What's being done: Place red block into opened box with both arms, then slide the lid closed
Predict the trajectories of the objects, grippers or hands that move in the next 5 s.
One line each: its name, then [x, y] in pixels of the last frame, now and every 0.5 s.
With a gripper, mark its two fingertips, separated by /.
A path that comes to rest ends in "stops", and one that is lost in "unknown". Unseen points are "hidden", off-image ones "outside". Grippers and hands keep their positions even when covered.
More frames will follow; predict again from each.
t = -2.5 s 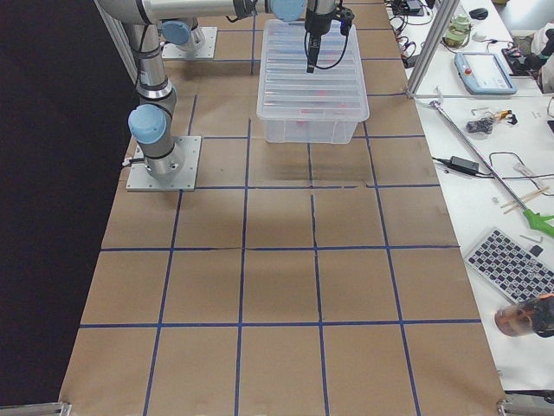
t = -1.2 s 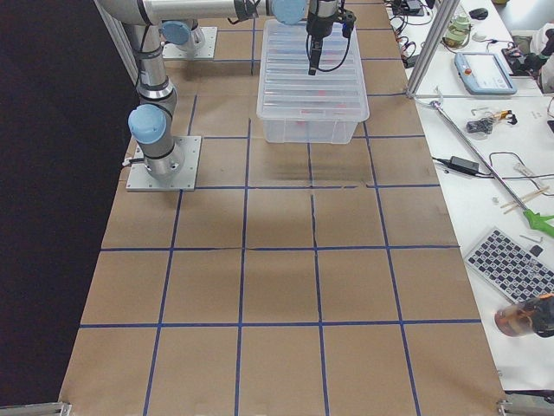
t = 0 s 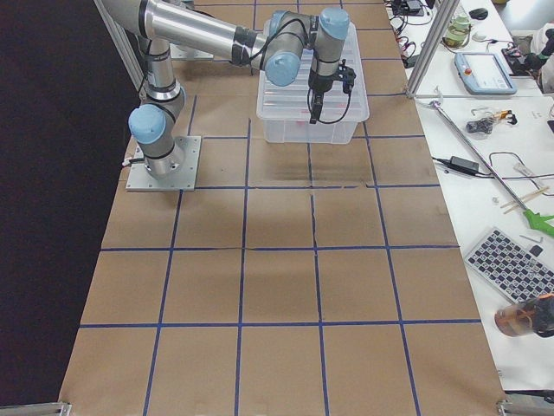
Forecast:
clear plastic box lid: [312, 67] [312, 68] [312, 69] [312, 73] [312, 78] [312, 83] [311, 88] [311, 93] [311, 96] [311, 99] [312, 102]
robot's left gripper: outside outside outside outside outside outside outside outside outside [317, 14]/[299, 14] [315, 26]/[299, 26]
robot's right gripper: [314, 103]/[313, 122] [306, 112]/[304, 130] [304, 118]/[303, 136] [304, 124]/[304, 143] [307, 131]/[308, 150] [306, 136]/[308, 155] [306, 141]/[309, 160] [305, 149]/[308, 169] [304, 156]/[308, 177] [304, 159]/[309, 180] [318, 138]/[321, 159]

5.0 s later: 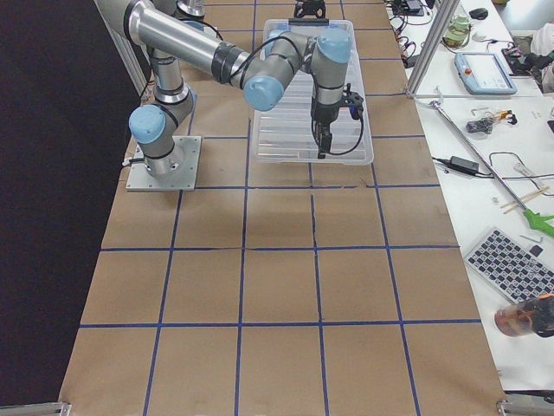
robot's left gripper: [315, 26]/[299, 26] [314, 32]/[297, 31] [312, 35]/[299, 34] [311, 32]/[304, 32] [313, 15]/[306, 15] [317, 5]/[310, 5] [316, 20]/[309, 19] [311, 39]/[303, 38] [306, 52]/[299, 52] [305, 59]/[298, 59] [305, 62]/[298, 62]
robot's right gripper: [319, 134]/[322, 154] [321, 81]/[321, 99] [314, 55]/[312, 71] [312, 51]/[309, 68] stops

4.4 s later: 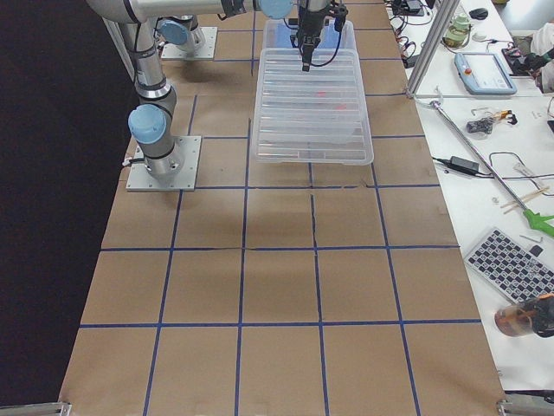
robot's left gripper: [305, 57]/[298, 57] [305, 62]/[298, 61] [305, 64]/[297, 63] [311, 59]/[294, 58] [313, 32]/[294, 30] [303, 3]/[283, 2] outside outside outside stops
robot's right gripper: [308, 53]/[306, 70] [308, 53]/[306, 70] [308, 54]/[306, 71] [308, 54]/[306, 71] [308, 54]/[306, 71] [309, 55]/[307, 72] [314, 68]/[313, 86] [320, 99]/[322, 120] [324, 138]/[328, 161] [308, 170]/[310, 193] [297, 172]/[297, 195]

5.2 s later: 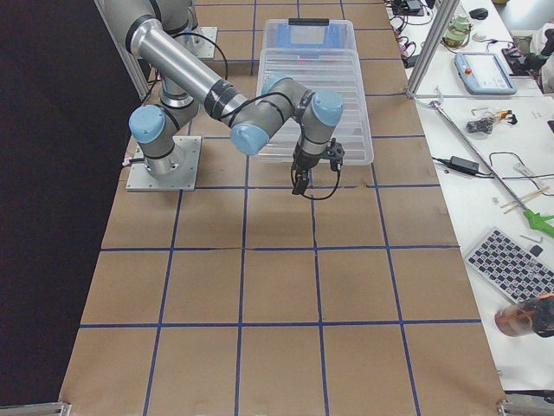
clear plastic box lid: [312, 102] [312, 99] [312, 96] [312, 92] [312, 85] [312, 79] [312, 73] [312, 68] stops
robot's right gripper: [296, 171]/[295, 194] [297, 166]/[295, 189] [298, 159]/[295, 182] [298, 152]/[295, 174] [299, 144]/[296, 166] [300, 134]/[297, 155] [300, 129]/[296, 149] [301, 124]/[297, 144] [310, 119]/[308, 141] [320, 89]/[318, 110] [314, 56]/[312, 75]

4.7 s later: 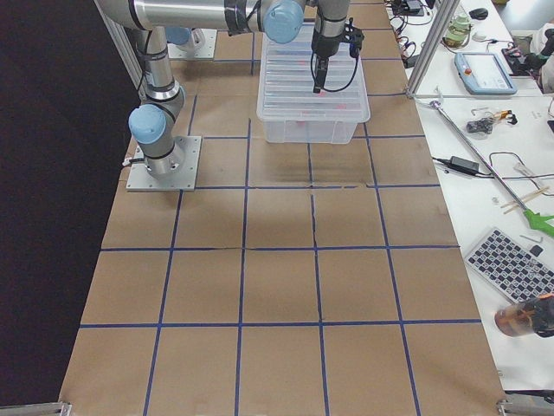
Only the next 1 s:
robot's right gripper: [318, 73]/[317, 93] [311, 50]/[309, 68] [309, 48]/[307, 66]

